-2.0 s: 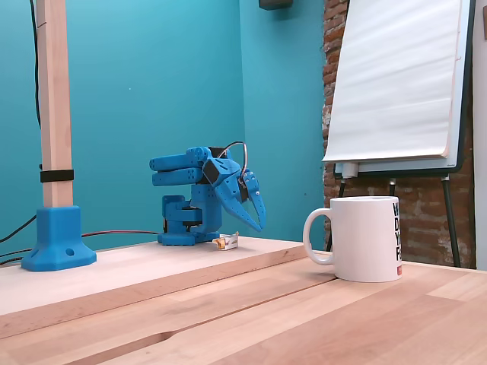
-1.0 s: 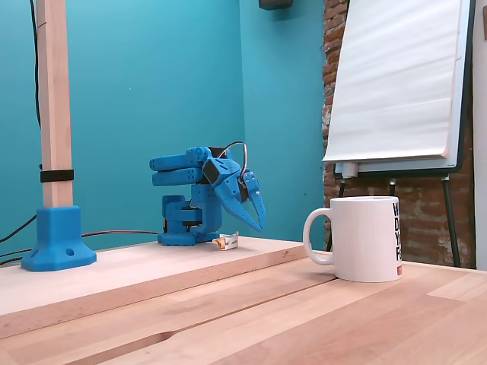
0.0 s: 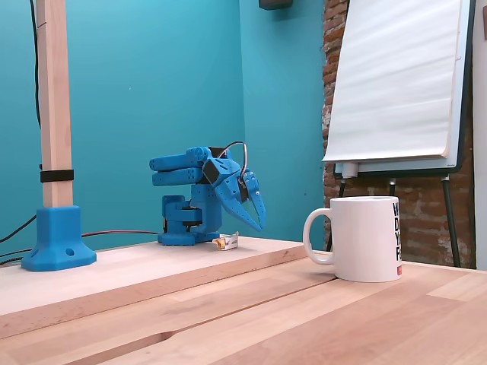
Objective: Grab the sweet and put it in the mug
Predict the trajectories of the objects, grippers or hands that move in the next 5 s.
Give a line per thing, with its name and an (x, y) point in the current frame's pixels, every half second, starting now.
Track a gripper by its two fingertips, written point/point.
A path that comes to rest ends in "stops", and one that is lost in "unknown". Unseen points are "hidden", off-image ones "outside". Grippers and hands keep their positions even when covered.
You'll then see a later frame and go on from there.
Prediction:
blue robot gripper: (259, 230)/(263, 227) (259, 230)/(263, 227) (259, 230)/(263, 227) (259, 230)/(263, 227) (259, 230)/(263, 226) (259, 229)/(263, 226) (243, 214)/(247, 212) (228, 199)/(231, 198) (226, 210)/(240, 209) (222, 221)/(245, 220) (212, 235)/(240, 233)

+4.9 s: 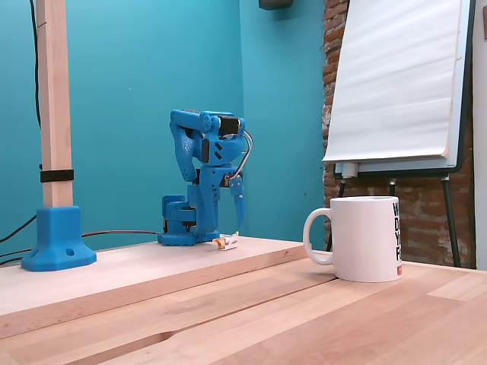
wrapped sweet: (226, 242) (228, 242) (227, 242) (221, 239) (275, 196) (318, 167) (333, 167) (358, 172) (356, 173) (356, 173) hidden
blue robot gripper: (212, 233)/(240, 230) (216, 243)/(242, 244) (214, 246)/(239, 247) (217, 244)/(230, 244) (271, 204)/(284, 199) (313, 176)/(329, 168) (330, 177)/(346, 169) (353, 182)/(369, 173) (351, 182)/(367, 173) (350, 182)/(367, 173) (349, 181)/(387, 155)

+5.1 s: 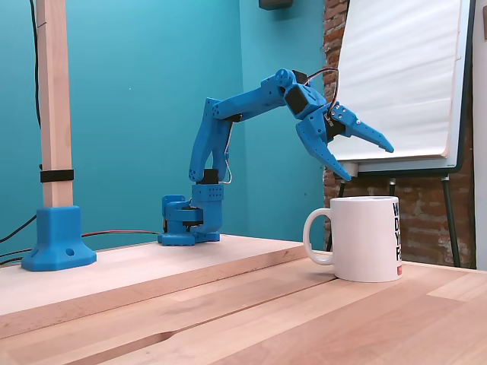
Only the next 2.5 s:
blue robot gripper: (349, 180)/(393, 151) (348, 180)/(362, 170) (318, 124)/(322, 121) (261, 186)/(265, 184) (244, 219)/(248, 216) (240, 230)/(244, 228)

